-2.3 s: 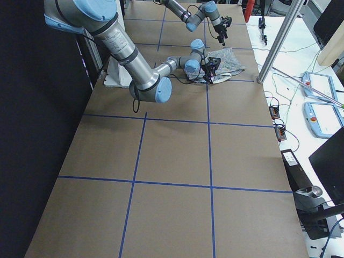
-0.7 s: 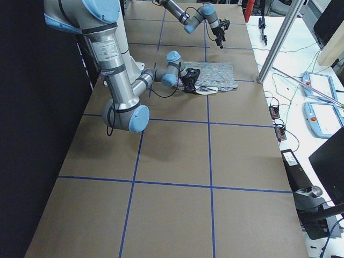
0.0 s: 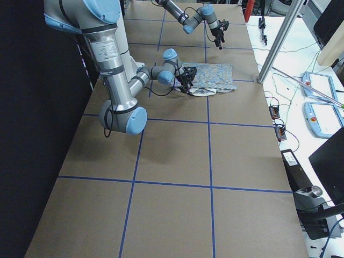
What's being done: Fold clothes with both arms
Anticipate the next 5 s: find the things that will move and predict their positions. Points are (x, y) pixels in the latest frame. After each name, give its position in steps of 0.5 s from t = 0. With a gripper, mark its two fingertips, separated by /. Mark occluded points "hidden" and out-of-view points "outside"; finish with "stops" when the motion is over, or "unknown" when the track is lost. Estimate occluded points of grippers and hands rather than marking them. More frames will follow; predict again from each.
robot's right gripper: (192, 87)/(189, 94) (182, 78)/(180, 86) (172, 78)/(173, 83) (171, 81)/(173, 84) (172, 81)/(174, 83) (172, 83)/(174, 84) (174, 83)/(174, 83) (172, 90)/(172, 90) (168, 90)/(169, 93) (180, 81)/(183, 87) (187, 83)/(191, 88)

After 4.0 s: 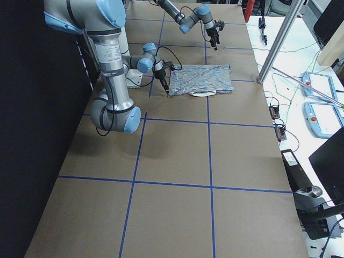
robot's right gripper: (168, 91)/(169, 93) (179, 81)/(182, 87) (187, 83)/(191, 88) (188, 88)/(191, 92) (190, 92)/(193, 95) (195, 100)/(199, 103) (197, 92)/(202, 97) (204, 81)/(208, 87) (207, 83)/(211, 88) (212, 90)/(216, 93) (223, 102)/(228, 106)

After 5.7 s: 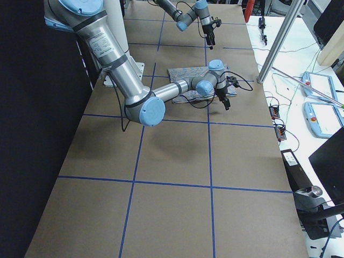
robot's left gripper: (213, 47)/(211, 51) (195, 53)/(195, 55) (179, 61)/(181, 63) (173, 68)/(175, 69) (172, 69)/(173, 71) (171, 70)/(172, 72) (170, 71)/(172, 72) (170, 72)/(170, 72) (171, 71)/(171, 71) (170, 64)/(170, 64) (169, 61)/(169, 62)
robot's right gripper: (221, 101)/(227, 110) (207, 96)/(208, 109) (198, 92)/(195, 105) (197, 89)/(193, 102) (197, 89)/(193, 102) (197, 89)/(192, 102) (197, 89)/(193, 101) (197, 89)/(193, 102) (195, 88)/(191, 101) (183, 80)/(178, 91) (173, 75)/(167, 83)

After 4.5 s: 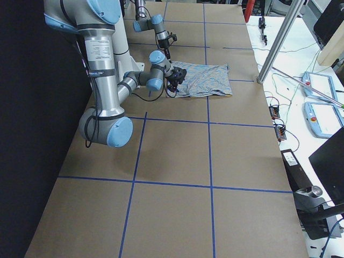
striped shirt: (198, 81) (198, 80) (197, 79) (196, 79) (196, 79) (196, 79) (196, 79) (196, 78) (195, 78) (189, 76) (182, 73)
robot's left gripper: (170, 64)/(170, 64) (169, 61)/(169, 62) (168, 62)/(168, 62) (168, 62)/(168, 62) (168, 62)/(168, 62) (168, 62)/(168, 62) (167, 62)/(167, 62) (167, 62)/(167, 62) (167, 62)/(167, 62) (165, 55)/(165, 55) (158, 41)/(159, 41)
robot's right gripper: (182, 80)/(177, 90) (173, 75)/(167, 83) (174, 77)/(169, 83) (175, 81)/(171, 86) (174, 84)/(170, 89) (174, 85)/(170, 90) (172, 85)/(169, 90) (171, 87)/(169, 89) (170, 86)/(170, 86) (168, 74)/(168, 75) (162, 66)/(162, 67)

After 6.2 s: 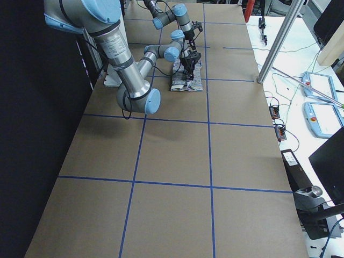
robot's left gripper: (195, 54)/(195, 54) (199, 58)/(199, 58) (200, 54)/(200, 57) (203, 47)/(202, 52) (203, 47)/(202, 52) (203, 47)/(202, 52) (203, 47)/(202, 52) (195, 56)/(195, 61) (196, 60)/(196, 66) (205, 56)/(205, 63) (213, 49)/(211, 55)
robot's right gripper: (192, 78)/(192, 78) (199, 79)/(199, 79) (202, 72)/(200, 77) (195, 69)/(192, 77) (191, 75)/(190, 82) (207, 80)/(207, 87) (222, 83)/(224, 90) (222, 80)/(224, 88) stops

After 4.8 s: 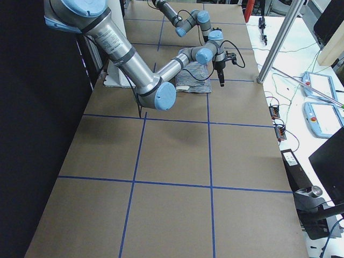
robot's left gripper: (212, 51)/(211, 57) (205, 47)/(202, 52) (186, 55)/(185, 58) (180, 61)/(180, 62) (180, 61)/(180, 63) (181, 62)/(180, 63) (180, 61)/(180, 61) (179, 58)/(179, 58) (182, 50)/(180, 53) (192, 30)/(188, 35) (200, 10)/(194, 16)
robot's right gripper: (220, 79)/(222, 87) (220, 79)/(221, 87) (218, 80)/(220, 88) (218, 80)/(220, 88) (218, 81)/(219, 89) (217, 81)/(219, 89) (217, 82)/(219, 90) (217, 84)/(219, 92) (215, 86)/(217, 95) (210, 104)/(214, 115) (193, 147)/(199, 162)

